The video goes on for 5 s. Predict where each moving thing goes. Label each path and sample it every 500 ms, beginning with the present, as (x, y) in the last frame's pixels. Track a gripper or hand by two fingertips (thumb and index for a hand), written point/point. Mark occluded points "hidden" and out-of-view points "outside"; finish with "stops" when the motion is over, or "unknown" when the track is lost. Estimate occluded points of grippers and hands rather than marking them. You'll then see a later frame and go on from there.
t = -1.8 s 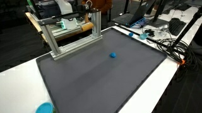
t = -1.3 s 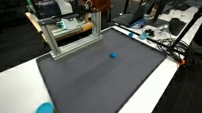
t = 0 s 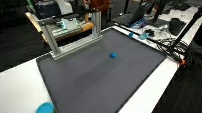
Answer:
human hand on the left: (86, 2)/(85, 3) (84, 1)/(83, 3) (86, 1)/(85, 3) (89, 1)/(87, 3) (90, 1)/(89, 3) (90, 1)/(88, 3) (90, 2)/(88, 3) (89, 4)/(88, 6) (89, 3)/(87, 5) stops
gripper: outside outside outside outside outside outside (77, 0)/(89, 0) (81, 0)/(92, 0) (82, 5)/(92, 5) (80, 5)/(90, 5) (80, 6)/(89, 5)

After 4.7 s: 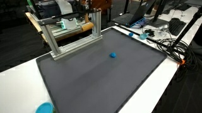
wooden roller: (87, 24) (87, 24) (87, 24) (88, 24) (88, 24) (88, 24) (87, 23) (88, 23) (87, 24) (88, 23) (102, 18)
human hand on the left: (88, 2)/(86, 4) (89, 3)/(87, 4) (89, 3)/(88, 5) (90, 4)/(89, 6) (91, 5)/(89, 7) (90, 5)/(89, 7) (90, 4)/(89, 6) (90, 3)/(89, 4) (90, 3)/(89, 4) (87, 2)/(85, 4) (90, 9)/(88, 10)
gripper: (80, 6)/(89, 5) (80, 5)/(89, 5) (80, 5)/(90, 5) (81, 7)/(88, 6) (81, 7)/(89, 6) (82, 8)/(89, 8) (83, 8)/(88, 8) (83, 8)/(89, 7) (83, 7)/(88, 7) (83, 7)/(89, 7) outside

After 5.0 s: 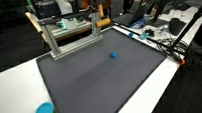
wooden roller: (102, 18) (105, 22) (109, 29) (116, 36) (119, 36) (119, 40) (114, 49) (112, 50) (114, 50) (116, 50) (116, 51)
human hand on the left: (90, 9)/(88, 10) (90, 8)/(89, 10) (89, 8)/(88, 10) (87, 7)/(85, 9) (92, 5)/(91, 7) (93, 4)/(92, 6) (92, 3)/(91, 5) (86, 5)/(84, 7) (93, 4)/(92, 7) (96, 4)/(95, 7) (96, 6)/(95, 8)
gripper: outside (106, 1)/(113, 1) (101, 12)/(108, 13) (119, 23)/(124, 21) (119, 19)/(125, 18) (119, 25)/(125, 23) (112, 34)/(118, 33) (111, 36)/(117, 34) (114, 36)/(119, 34) (116, 37)/(121, 35) (116, 38)/(122, 36)

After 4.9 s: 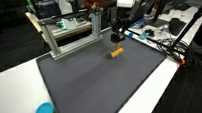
human hand on the left: (96, 6)/(95, 8) (95, 7)/(94, 8) (92, 1)/(90, 3) (92, 3)/(91, 5) (93, 5)/(92, 7) (93, 6)/(91, 9) (92, 7)/(91, 9) (92, 7)/(90, 9) (91, 4)/(90, 6) stops

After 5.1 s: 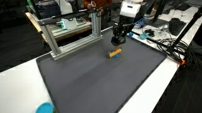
wooden roller: (115, 52) (116, 52) (119, 55) (122, 58) (120, 55) (117, 50) (115, 46) (114, 46) (116, 50) (118, 52) (119, 53)
human hand on the left: (92, 5)/(91, 8) (92, 5)/(90, 8) (91, 4)/(90, 7) (90, 4)/(89, 7) (89, 4)/(88, 7) (87, 4)/(86, 7) (86, 4)/(85, 7) (86, 5)/(85, 7) (90, 3)/(88, 5) (94, 2)/(92, 4) (93, 2)/(92, 4)
gripper: (117, 41)/(122, 39) (117, 41)/(123, 40) (117, 41)/(123, 40) (121, 43)/(127, 42) (125, 47)/(132, 46) (120, 39)/(126, 37) (111, 31)/(116, 29) (111, 32)/(116, 30) (114, 37)/(119, 35) (117, 38)/(122, 37) (119, 39)/(124, 37)

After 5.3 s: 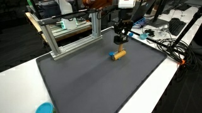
wooden roller: (120, 53) (123, 49) (114, 39) (116, 39) (116, 39) (115, 39) (118, 40) (118, 48) (116, 52) (114, 50) (115, 48)
human hand on the left: (92, 0)/(91, 2) outside outside (88, 2)/(87, 4) (87, 4)/(86, 7) (89, 3)/(88, 6) (90, 3)/(88, 6) (89, 3)/(88, 6) (88, 2)/(86, 5) (88, 1)/(87, 4) (89, 3)/(88, 6)
gripper: (120, 39)/(125, 38) (121, 33)/(126, 31) (115, 22)/(119, 20) (121, 23)/(123, 20) (120, 23)/(119, 20) (120, 23)/(116, 20) (123, 26)/(118, 23) (122, 36)/(117, 33) (120, 40)/(116, 37) (118, 38)/(113, 35) (118, 36)/(114, 33)

